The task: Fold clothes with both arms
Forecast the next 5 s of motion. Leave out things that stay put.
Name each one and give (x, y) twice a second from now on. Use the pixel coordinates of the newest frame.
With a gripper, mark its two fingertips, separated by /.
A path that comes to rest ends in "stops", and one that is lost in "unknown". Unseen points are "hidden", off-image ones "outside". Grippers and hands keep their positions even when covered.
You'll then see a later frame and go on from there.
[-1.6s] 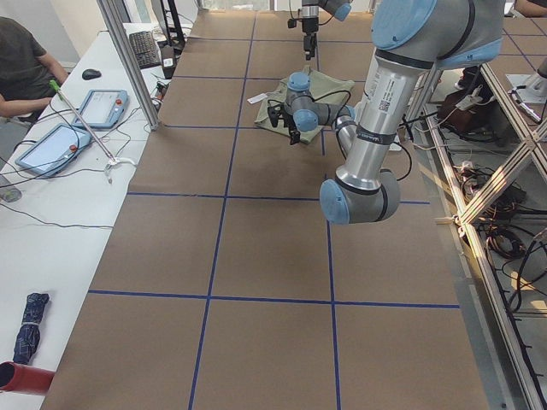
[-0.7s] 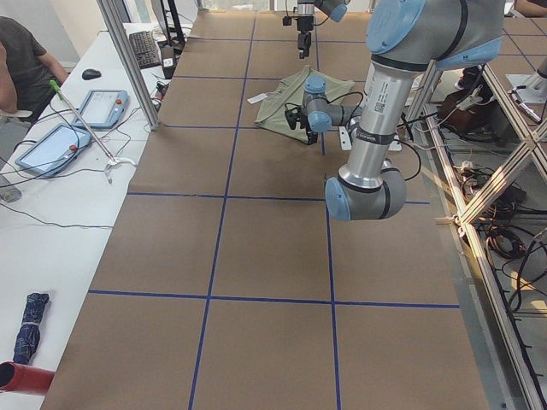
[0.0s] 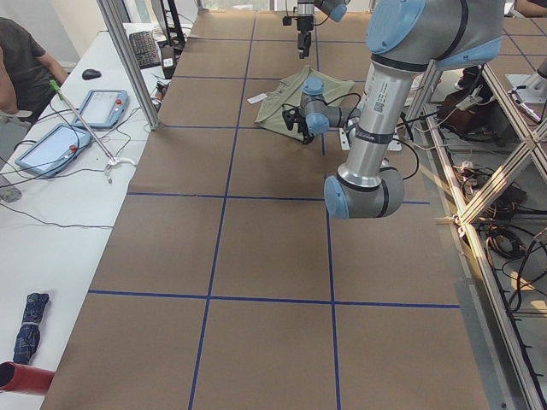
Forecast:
olive green shirt: (303, 104) (303, 104) (303, 104) (303, 104) (303, 103) (300, 106) (295, 109) (286, 114) (270, 120) (258, 124) (251, 126)
robot's left gripper: (305, 144)/(300, 133) (303, 146)/(298, 134) (305, 147)/(299, 134) (307, 146)/(302, 134) (306, 141)/(304, 137) (306, 137)/(306, 137) (285, 142)/(285, 141) (251, 147)/(251, 147) (220, 147)/(219, 146) (199, 139)/(199, 139) (191, 135)/(191, 134)

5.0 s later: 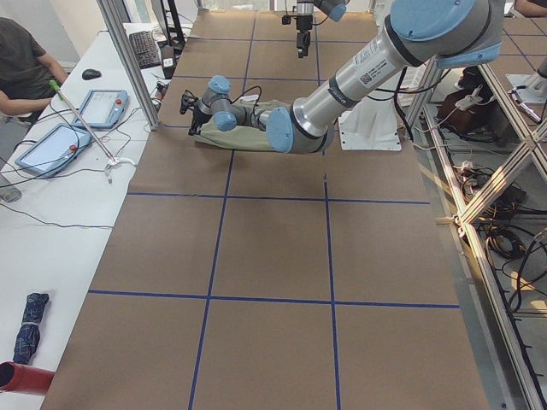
robot's left gripper: (191, 135)/(191, 134) (191, 137)/(193, 125) (199, 139)/(203, 124) (214, 140)/(220, 124) (231, 137)/(237, 122) (235, 138)/(240, 123) stops
robot's right gripper: (301, 59)/(306, 57) (300, 61)/(305, 59) (298, 69)/(300, 65) (294, 84)/(295, 76) (295, 105)/(292, 94) (298, 113)/(294, 102) (302, 115)/(297, 103) (301, 114)/(296, 102) (301, 112)/(296, 100) (300, 105)/(296, 93) (300, 99)/(296, 88)

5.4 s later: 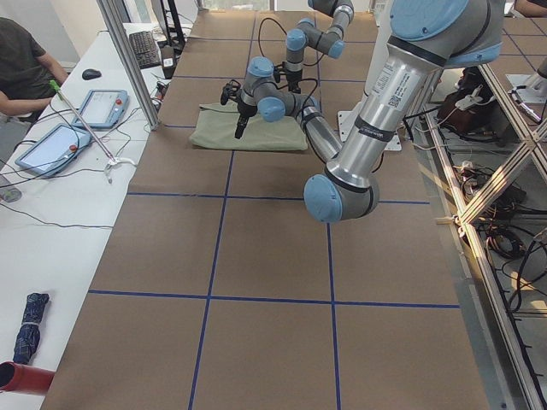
robot's right gripper: (295, 107)/(290, 95) (292, 111)/(287, 99) (291, 111)/(286, 99) (288, 107)/(284, 95) (289, 103)/(285, 91) (286, 109)/(281, 97) (284, 112)/(280, 99) (285, 111)/(281, 98) (284, 109)/(280, 96) (285, 107)/(281, 94) (284, 100)/(280, 88)

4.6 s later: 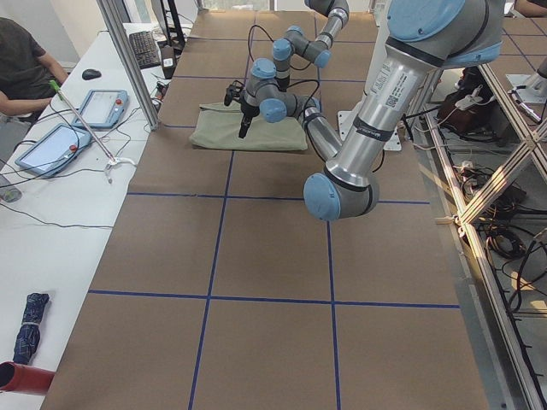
robot's right gripper: (285, 106)/(281, 93) (283, 100)/(280, 87) (279, 102)/(275, 89) (269, 103)/(265, 91) (254, 109)/(251, 96) (248, 108)/(245, 95) (245, 101)/(242, 88) (242, 96)/(239, 84) (233, 103)/(229, 90) (226, 109)/(223, 97) (225, 110)/(222, 97)

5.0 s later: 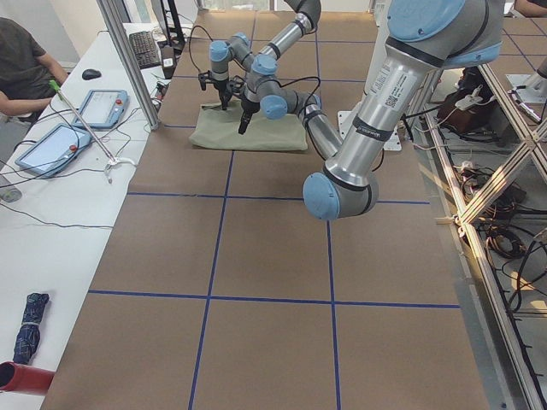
robot's left gripper: (241, 133)/(246, 118) (241, 132)/(246, 117) (241, 131)/(246, 115) (257, 137)/(258, 120) (292, 141)/(287, 124) (305, 148)/(298, 132) (306, 153)/(299, 137) (306, 153)/(301, 142) (303, 152)/(300, 145) (302, 149)/(301, 145) (304, 144)/(304, 143)
robot's right gripper: (225, 110)/(222, 97) (223, 103)/(219, 91) (221, 98)/(217, 86) (238, 88)/(235, 77) (265, 82)/(264, 73) (274, 82)/(273, 73) (274, 82)/(274, 74) (275, 83)/(275, 74) (275, 83)/(275, 74) (276, 84)/(276, 75) (282, 90)/(283, 81)

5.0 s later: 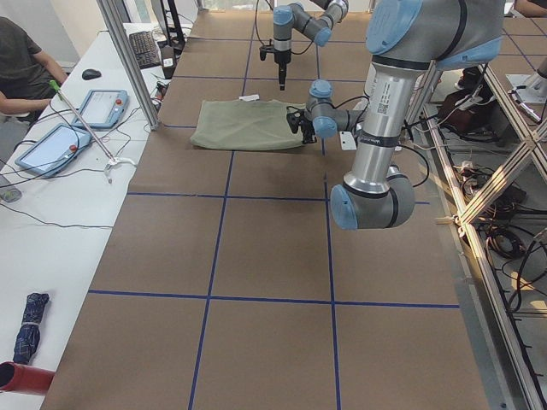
olive green shirt: (251, 126) (252, 125) (252, 125) (252, 125) (252, 125) (252, 125) (254, 125) (259, 125) (264, 125) (269, 127) (274, 128)
robot's left gripper: (304, 144)/(304, 143) (306, 140)/(306, 140) (306, 140)/(306, 139) (306, 139)/(306, 138) (307, 139)/(306, 138) (306, 138)/(306, 138) (307, 138)/(306, 138) (307, 138)/(307, 137) (320, 128)/(319, 127) (338, 116)/(338, 115) (322, 113)/(322, 112)
robot's right gripper: (283, 91)/(283, 81) (301, 106)/(303, 97) (309, 115)/(313, 106) (308, 116)/(312, 106) (307, 115)/(312, 106) (307, 115)/(310, 109) (306, 114)/(307, 111) (306, 112)/(306, 111) (315, 103)/(315, 103) (329, 87)/(329, 87) (313, 90)/(313, 90)

